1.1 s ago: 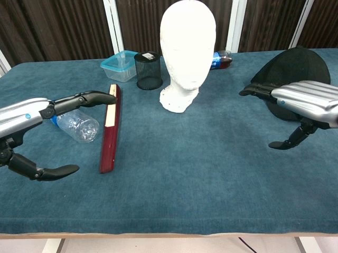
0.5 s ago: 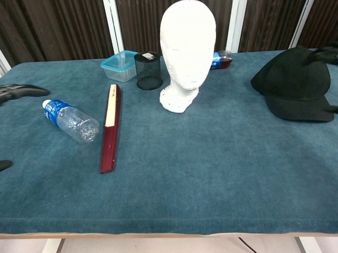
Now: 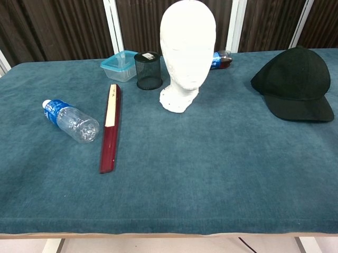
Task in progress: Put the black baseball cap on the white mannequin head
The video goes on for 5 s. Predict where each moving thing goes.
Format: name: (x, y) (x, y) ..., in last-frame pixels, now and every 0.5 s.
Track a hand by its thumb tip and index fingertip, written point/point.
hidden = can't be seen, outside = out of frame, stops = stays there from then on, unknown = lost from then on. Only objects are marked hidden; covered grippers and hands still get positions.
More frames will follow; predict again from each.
black baseball cap: (294, 84) (294, 84) (292, 83) (288, 79) (291, 68) (306, 49) (300, 19) (236, 2) (192, 1) (190, 9) (190, 20)
right robot hand: outside (322, 126)/(317, 102) (310, 124)/(307, 101) (304, 114)/(303, 97) (303, 106)/(303, 95) outside outside outside outside (209, 16)/(204, 4) (212, 27)/(200, 2)

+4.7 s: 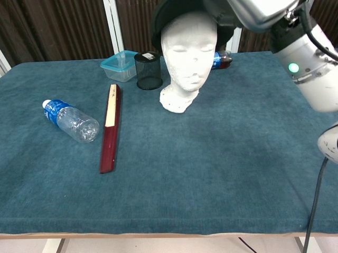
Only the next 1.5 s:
black baseball cap: (192, 14) (188, 25) (190, 32) (193, 34)
right robot hand: (209, 16)/(204, 4) (214, 34)/(197, 1) (241, 39)/(234, 0) outside

